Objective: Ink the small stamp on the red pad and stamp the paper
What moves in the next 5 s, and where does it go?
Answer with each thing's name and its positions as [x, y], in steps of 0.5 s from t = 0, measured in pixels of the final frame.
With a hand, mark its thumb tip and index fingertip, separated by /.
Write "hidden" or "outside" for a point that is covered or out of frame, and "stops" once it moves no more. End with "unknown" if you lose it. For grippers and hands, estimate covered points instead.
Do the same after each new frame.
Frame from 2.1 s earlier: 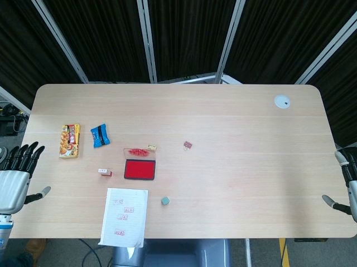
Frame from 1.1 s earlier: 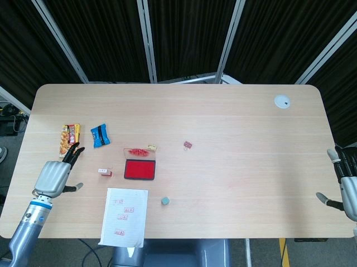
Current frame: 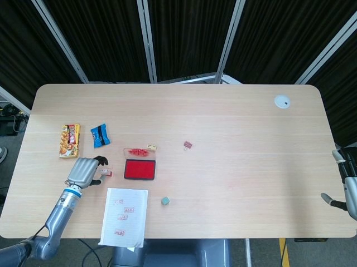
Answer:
small white and red stamp: [105, 172] [105, 172] [105, 172] [105, 171] [111, 169] [128, 167] [134, 167] [134, 169] stops
left robot hand: [104, 175]/[108, 164] [104, 174]/[107, 165] [104, 173]/[106, 168] [105, 172]/[105, 167] [111, 170]/[112, 165] [129, 169]/[130, 163] [134, 169]/[136, 163] [134, 171]/[137, 165] stops
right robot hand: [322, 194]/[333, 151] [322, 194]/[333, 151] [322, 194]/[334, 151] [322, 194]/[334, 150] [324, 193]/[336, 150] [328, 192]/[341, 149] [330, 191]/[344, 149] stops

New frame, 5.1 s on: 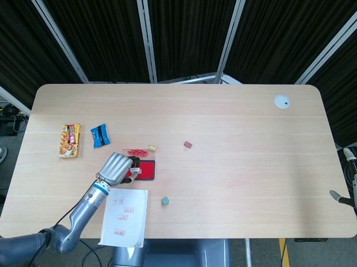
small white and red stamp: [136, 171] [133, 189] [135, 196] [134, 198] [134, 199] [134, 199] [133, 199] [129, 187] [113, 176] [106, 175] [109, 175]
left robot hand: [137, 173]/[138, 166] [133, 192]/[136, 185] [134, 199]/[138, 192] [134, 200]/[137, 194] [133, 201]/[137, 195] [133, 201]/[136, 195] [133, 201]/[136, 196] [129, 190]/[131, 183] [113, 179]/[114, 172] [106, 176]/[107, 170] [108, 178]/[110, 171]

